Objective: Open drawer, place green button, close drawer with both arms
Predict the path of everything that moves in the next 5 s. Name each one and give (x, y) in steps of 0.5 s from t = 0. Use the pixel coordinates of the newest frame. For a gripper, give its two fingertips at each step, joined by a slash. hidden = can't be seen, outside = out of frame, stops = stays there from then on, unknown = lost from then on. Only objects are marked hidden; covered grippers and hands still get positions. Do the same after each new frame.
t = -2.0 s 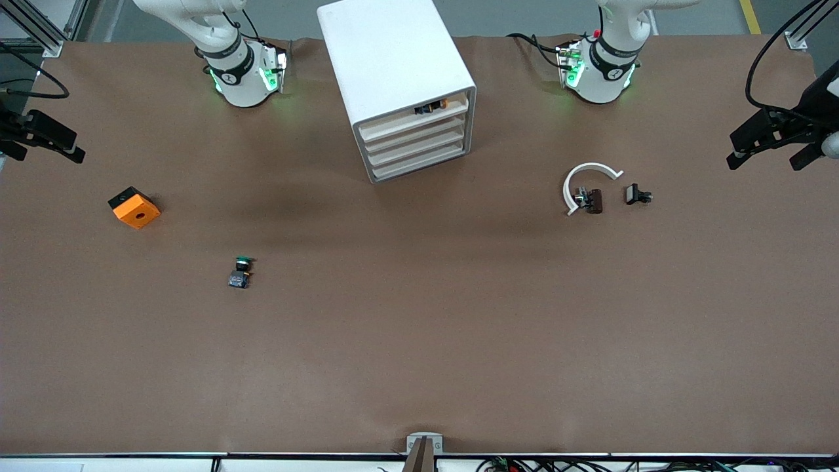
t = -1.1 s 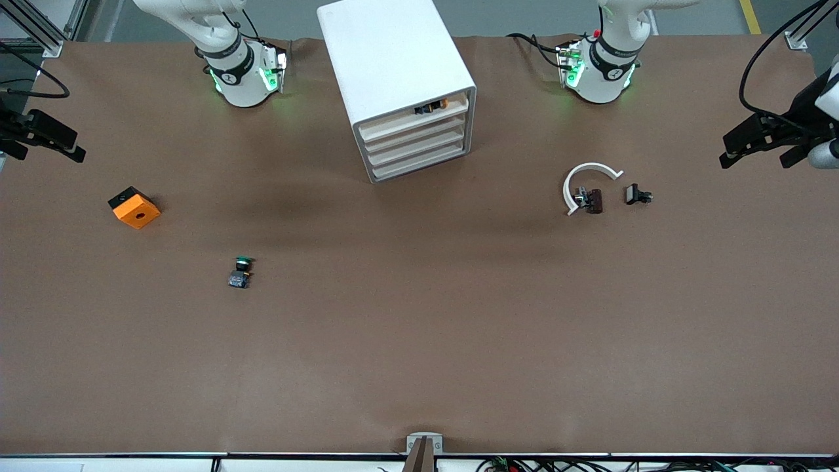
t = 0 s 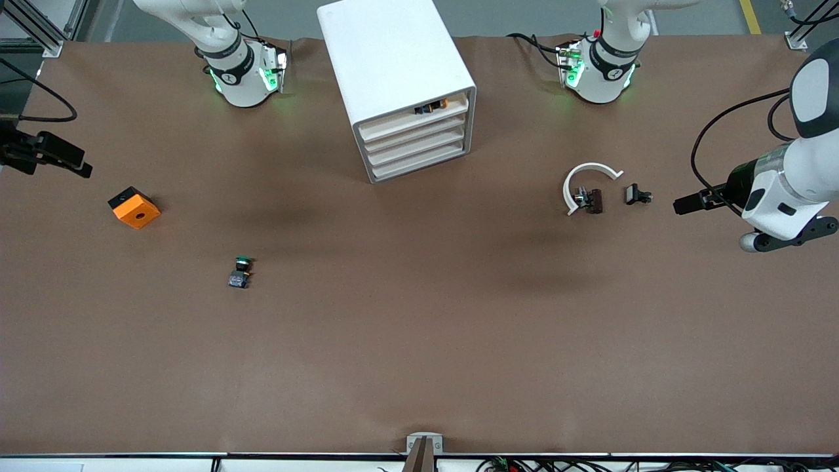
robot's left gripper: (677, 209)/(721, 196) (665, 205)/(709, 206) (651, 205)/(692, 214) (605, 222)/(642, 217) (556, 236)/(586, 212) (535, 235)/(556, 201) (523, 216)/(535, 181) (519, 187)/(529, 155) (509, 179)/(520, 148) (489, 170)/(500, 141) (476, 178)/(485, 148)
robot's right gripper: (36, 169)/(88, 172) (39, 187)/(89, 191) (55, 211)/(103, 216) (107, 234)/(146, 241) (108, 237)/(148, 244) (129, 243)/(169, 249) (170, 254)/(206, 260) (197, 266)/(231, 273) (205, 273)/(238, 280) (215, 275)/(246, 283) (221, 276)/(252, 284)

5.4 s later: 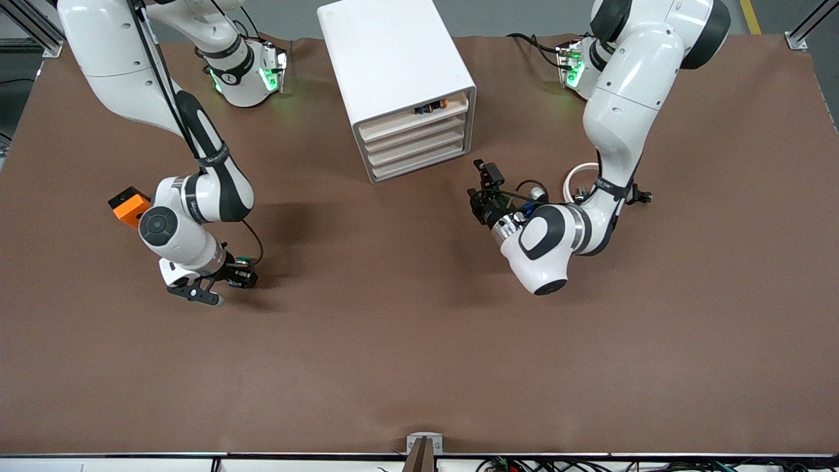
green push button: (240, 273) (243, 274) (244, 276) (246, 277) (254, 277) (256, 278) (256, 278) (257, 278) (260, 279) (266, 281) (284, 283)
white drawer: (402, 114) (402, 114) (402, 114) (402, 114) (402, 114) (402, 114) (402, 114) (402, 114) (402, 114) (411, 130) (421, 151)
robot's left gripper: (470, 187)/(476, 160) (464, 193)/(463, 170) (452, 182)/(452, 160) (445, 169)/(445, 150) (443, 160)/(443, 146) (437, 152)/(437, 138) (433, 144)/(433, 131) (429, 139)/(428, 132) (428, 138)/(428, 136) (435, 150)/(434, 148) (447, 173)/(447, 171)
robot's right gripper: (227, 277)/(250, 284) (232, 280)/(246, 283) (232, 280)/(246, 286) (236, 280)/(249, 286) (243, 281)/(256, 288) (244, 282)/(257, 289) (245, 281)/(258, 288) (245, 282)/(258, 289) (250, 282)/(263, 290) (253, 285)/(266, 292) (272, 285)/(284, 295)

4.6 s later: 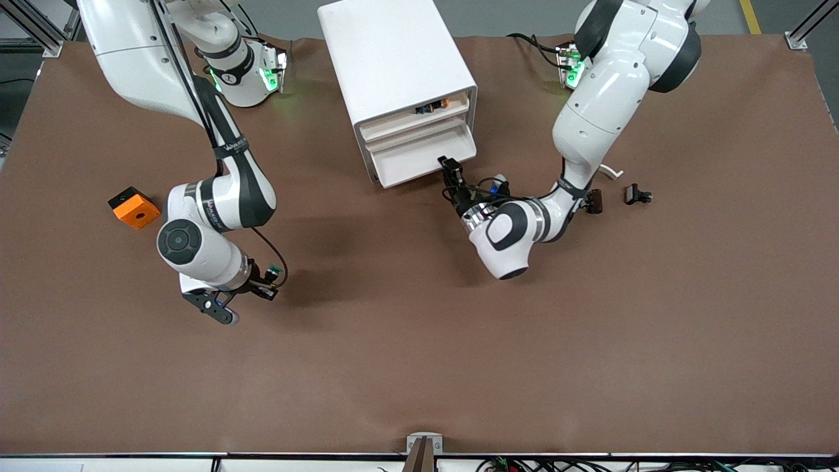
green push button: (269, 282) (292, 280) (326, 258) (371, 222) (414, 188) (435, 174) (440, 174) (443, 174) (444, 172) (447, 175) (449, 177)
white drawer: (414, 136) (423, 154) (427, 163) (429, 169) stops
robot's left gripper: (440, 159)/(439, 156) (450, 177)/(449, 174) (453, 185)/(453, 183) (454, 190)/(454, 187) (453, 203)/(452, 192) (456, 215)/(455, 190) (475, 226)/(474, 198) (495, 239)/(500, 207) (520, 261)/(537, 230) (540, 283)/(565, 257) (544, 302)/(575, 286)
robot's right gripper: (257, 285)/(270, 293) (280, 281)/(291, 292) (313, 258)/(324, 271) (348, 215)/(358, 229) (402, 182)/(409, 197) (426, 169)/(432, 184) (424, 174)/(430, 189) (431, 174)/(435, 188) (431, 171)/(435, 185) (437, 173)/(440, 187) (439, 176)/(442, 190)

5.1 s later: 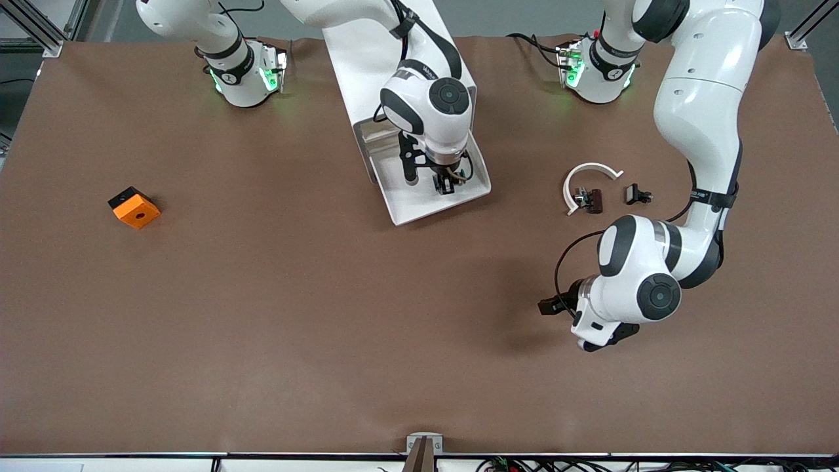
white drawer: (429, 172) (429, 172) (429, 172) (429, 172) (429, 172) (429, 172) (429, 172) (429, 172) (426, 168) (420, 156) (412, 138)
robot's left gripper: (544, 304)/(576, 290) (554, 311)/(589, 303) (555, 314)/(590, 303) (544, 313)/(578, 298) (526, 308)/(559, 291) (495, 293)/(530, 280) (453, 264)/(489, 254) (435, 237)/(469, 229) (428, 224)/(461, 219) (410, 210)/(444, 207) (398, 197)/(432, 193)
robot's right gripper: (439, 176)/(442, 190) (441, 176)/(443, 189) (443, 170)/(447, 189) (438, 173)/(452, 202) (410, 194)/(434, 222) (326, 219)/(361, 242) (213, 236)/(257, 251) (87, 239)/(137, 244) (33, 214)/(87, 218) (39, 217)/(91, 221) (38, 221)/(90, 225)

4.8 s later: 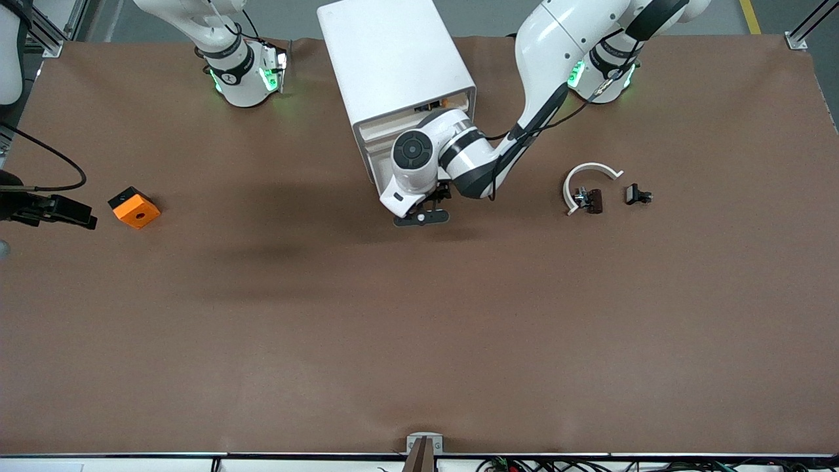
white drawer: (414, 142) (410, 132) (406, 123) (405, 119) stops
robot's left gripper: (403, 202)/(436, 199) (393, 189)/(426, 186) (383, 177)/(415, 170) (379, 173)/(409, 161) (383, 184)/(412, 167) (387, 182)/(415, 166) (382, 169)/(411, 153) (384, 175)/(413, 159) (424, 235)/(454, 216) (500, 281)/(532, 267) (604, 309)/(640, 301)
robot's right gripper: (40, 221)/(92, 224) (34, 220)/(87, 224) (26, 220)/(79, 224) outside/(56, 218) outside/(40, 191) outside/(46, 163) (6, 143)/(60, 148) (18, 138)/(69, 143) stops

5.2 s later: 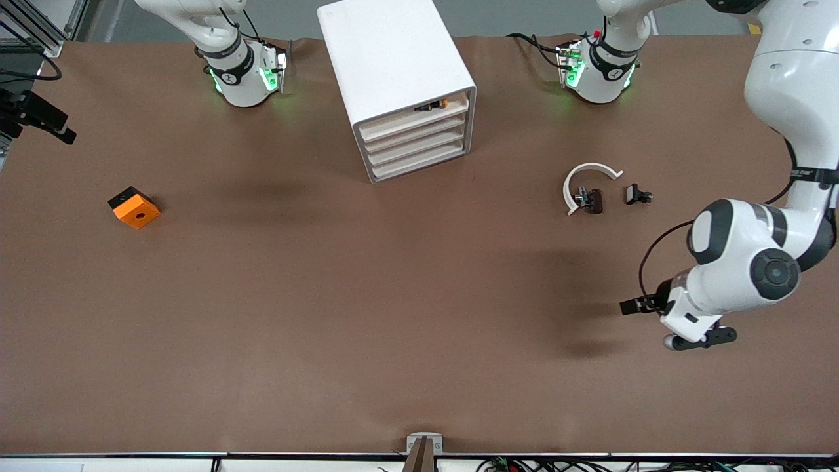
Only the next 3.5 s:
robot's left gripper: (625, 310)/(661, 304) (667, 309)/(707, 307) (683, 288)/(724, 288) (704, 256)/(750, 256) (736, 200)/(788, 200) (743, 176)/(799, 177) (738, 165)/(797, 167) (739, 162)/(799, 163)

